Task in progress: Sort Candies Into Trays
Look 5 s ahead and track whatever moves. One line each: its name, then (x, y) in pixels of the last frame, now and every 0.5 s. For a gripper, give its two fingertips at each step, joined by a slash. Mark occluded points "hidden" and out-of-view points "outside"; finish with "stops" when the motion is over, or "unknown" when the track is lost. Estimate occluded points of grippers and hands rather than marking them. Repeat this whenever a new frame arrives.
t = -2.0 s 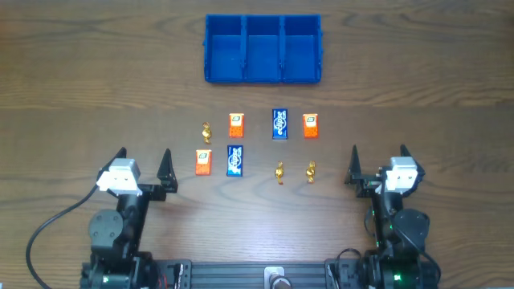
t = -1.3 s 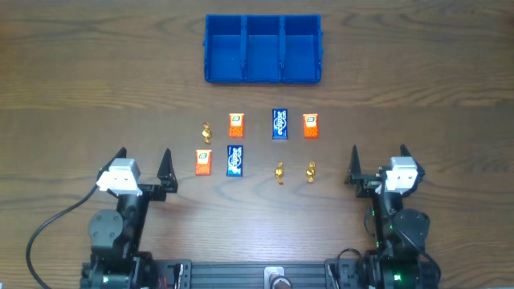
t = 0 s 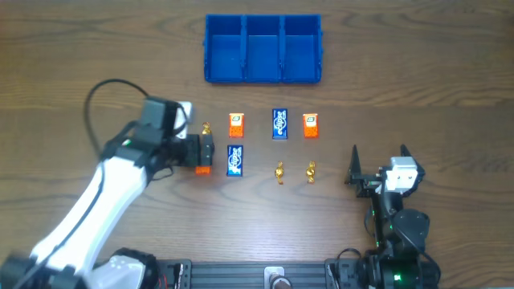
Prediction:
orange Tic Tac box: (203, 162) hidden (203, 161) (207, 144) (224, 72) (224, 43) (227, 55) (228, 60) stops
robot's left gripper: (184, 140)/(219, 144) (191, 161)/(224, 162) (202, 155)/(218, 156) (206, 125)/(218, 124) (228, 19)/(241, 18) (219, 27)/(239, 26) (227, 72)/(264, 74) (231, 124)/(261, 125) (236, 126)/(253, 126) (233, 82)/(245, 81) (222, 31)/(234, 31)

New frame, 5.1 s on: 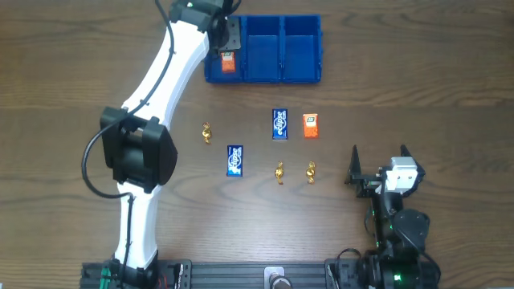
orange Tic Tac box: (310, 126) (310, 126) (310, 126) (310, 126) (292, 110) (248, 69) (222, 48) (225, 57) stops
robot's left gripper: (223, 35)/(235, 35) (216, 29)/(248, 28) (309, 91)/(343, 95) (305, 119)/(330, 120) (312, 116)/(323, 116) (217, 11)/(231, 8) (223, 32)/(236, 32) (200, 13)/(237, 13) (90, 72)/(145, 74) (120, 138)/(163, 142) (126, 144)/(167, 147)

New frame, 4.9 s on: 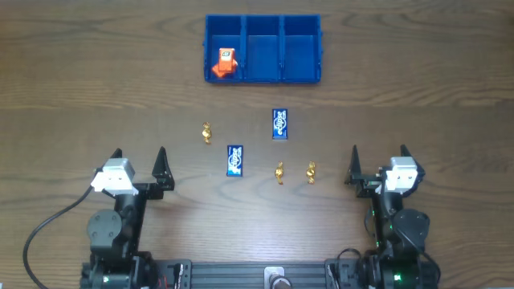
blue Eclipse gum pack: (234, 161) (234, 161) (234, 161) (234, 161) (234, 161) (234, 161) (236, 160) (243, 94) (251, 82) (260, 71) (267, 62)
robot's right gripper: (356, 146)/(400, 145) (357, 144)/(402, 143) (360, 140)/(404, 141) (327, 88)/(370, 91) (220, 147)/(259, 142) (222, 163)/(253, 161) (233, 158)/(243, 158) (239, 78)/(251, 78) (256, 36)/(268, 35) (247, 44)/(282, 41) (271, 72)/(311, 69)

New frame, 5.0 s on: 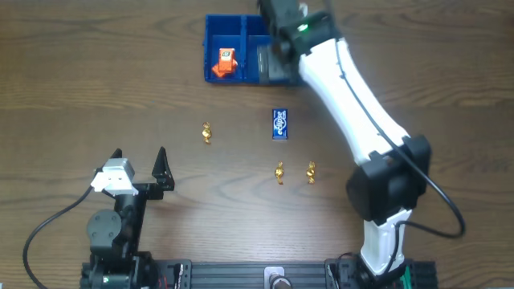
blue Eclipse gum pack: (279, 124) (279, 124) (279, 124) (275, 108) hidden hidden (263, 63) stops
robot's right gripper: (271, 72)/(311, 69) (263, 127)/(297, 125) (273, 128)/(290, 130) (270, 109)/(282, 109) (258, 28)/(270, 28) (258, 44)/(270, 44) (246, 39)/(286, 39) (189, 118)/(226, 112) (195, 137)/(222, 135) (206, 137)/(212, 137) (225, 99)/(229, 99)

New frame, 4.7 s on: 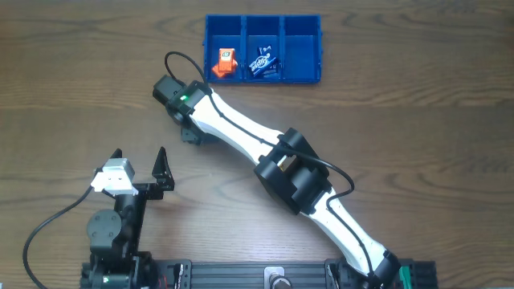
gold-wrapped candy: hidden hidden (279, 173) (279, 173) (279, 173) (279, 173) (279, 173) (279, 174) (279, 174) hidden (296, 64)
robot's right gripper: (208, 137)/(212, 136) (277, 38)/(282, 38) (299, 40)/(303, 40) (289, 46)/(311, 47) (270, 142)/(300, 143) (269, 168)/(289, 169) (275, 170)/(282, 170) (277, 170)/(280, 170) (283, 169)/(283, 169) (322, 1)/(323, 1) (290, 39)/(315, 39)

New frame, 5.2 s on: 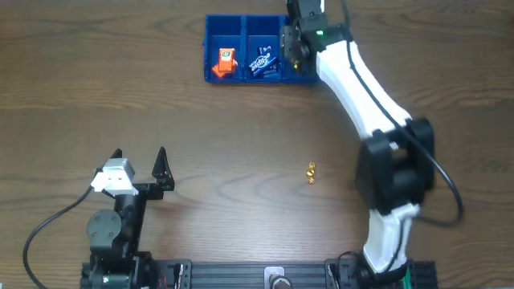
gold-wrapped candy: (311, 173) hidden hidden hidden hidden hidden (296, 58) stops
robot's right gripper: (289, 38)/(319, 38) (297, 165)/(327, 164) (296, 175)/(322, 176) (309, 173)/(314, 173) (303, 65)/(310, 65) (296, 41)/(310, 41) (311, 12)/(357, 11) (367, 98)/(414, 106) (367, 137)/(411, 143) (353, 147)/(397, 145) (353, 147)/(397, 145)

